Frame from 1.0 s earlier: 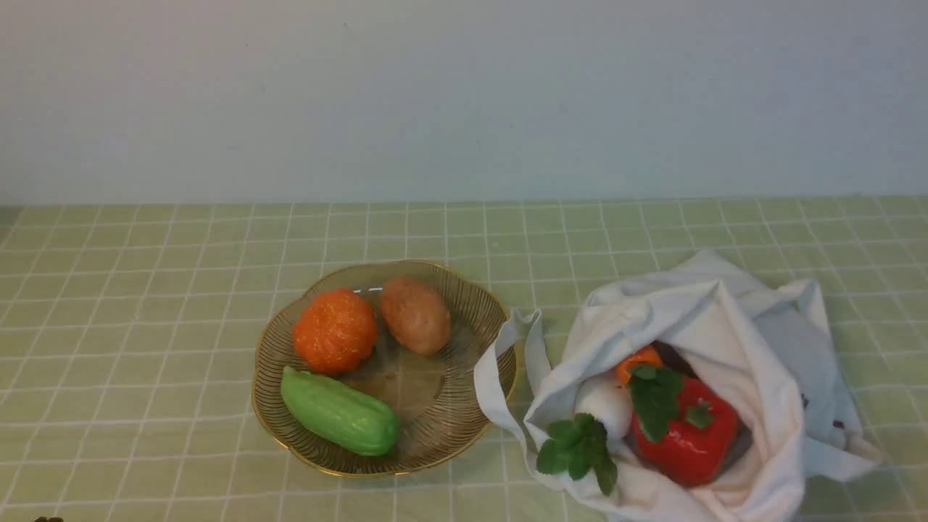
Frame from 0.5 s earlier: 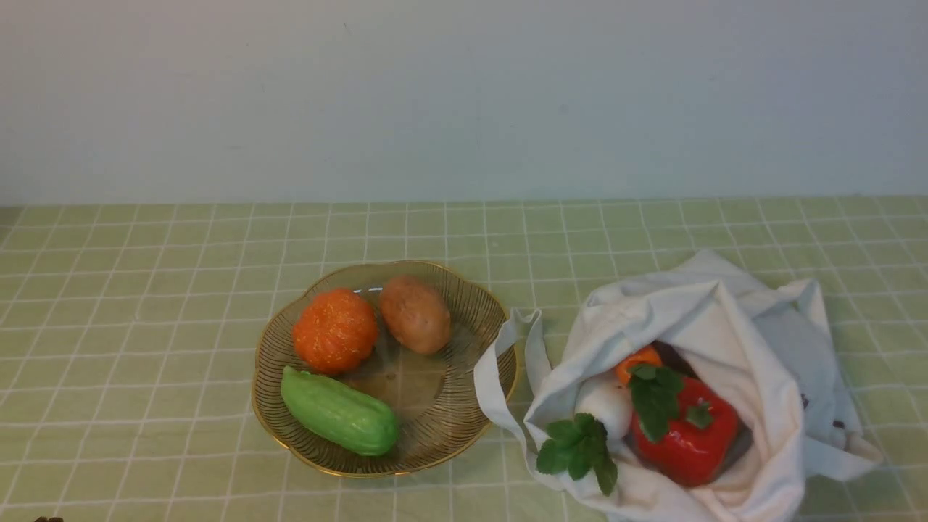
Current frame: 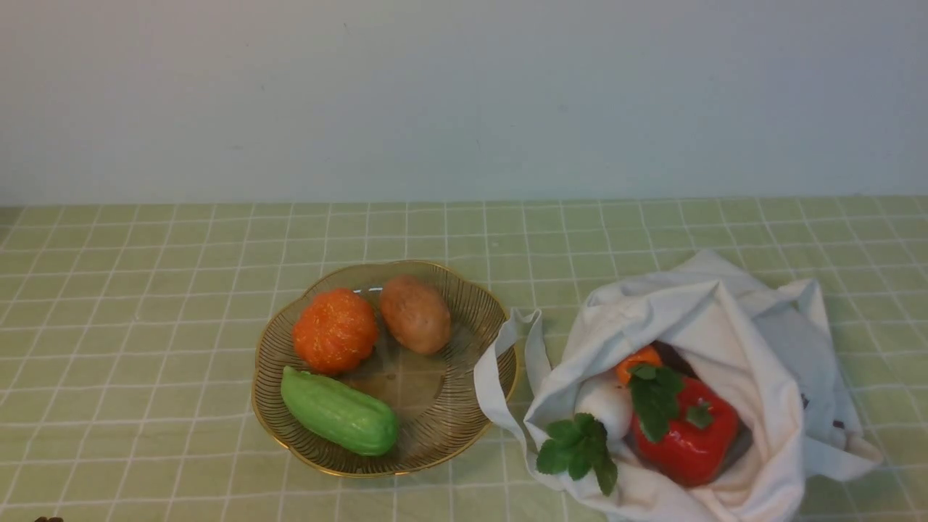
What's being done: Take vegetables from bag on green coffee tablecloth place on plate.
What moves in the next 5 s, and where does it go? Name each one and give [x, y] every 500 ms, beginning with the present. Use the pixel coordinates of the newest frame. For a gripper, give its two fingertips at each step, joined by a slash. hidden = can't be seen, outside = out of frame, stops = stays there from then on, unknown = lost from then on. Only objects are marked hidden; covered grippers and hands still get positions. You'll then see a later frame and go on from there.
red bell pepper: [684, 431] [684, 431] [684, 431] [684, 431] [684, 431] [684, 431] [684, 431] [693, 428] [672, 376] [553, 321] [440, 353]
robot's right gripper: outside outside outside [900, 355]/[901, 355] [690, 415]/[690, 415] [713, 394]/[732, 384] [692, 409]/[728, 390] [704, 412]/[709, 409] [733, 393]/[737, 391] [546, 295]/[549, 293] [440, 339]/[463, 330]

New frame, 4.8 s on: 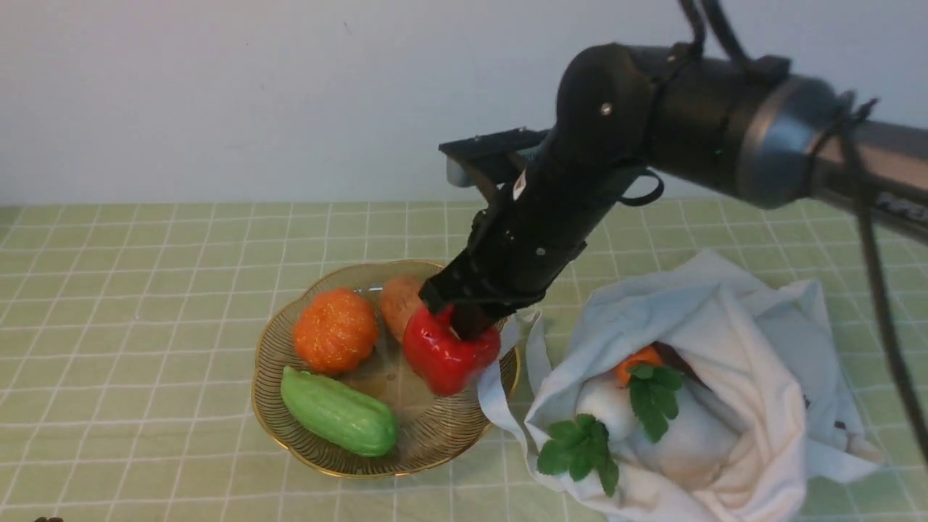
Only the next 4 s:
red bell pepper: [450, 347] [425, 363] [416, 379] stops
robot's right gripper: [462, 328]/[468, 325] [427, 283]/[467, 267] [744, 76]/[744, 76] outside outside outside outside stops

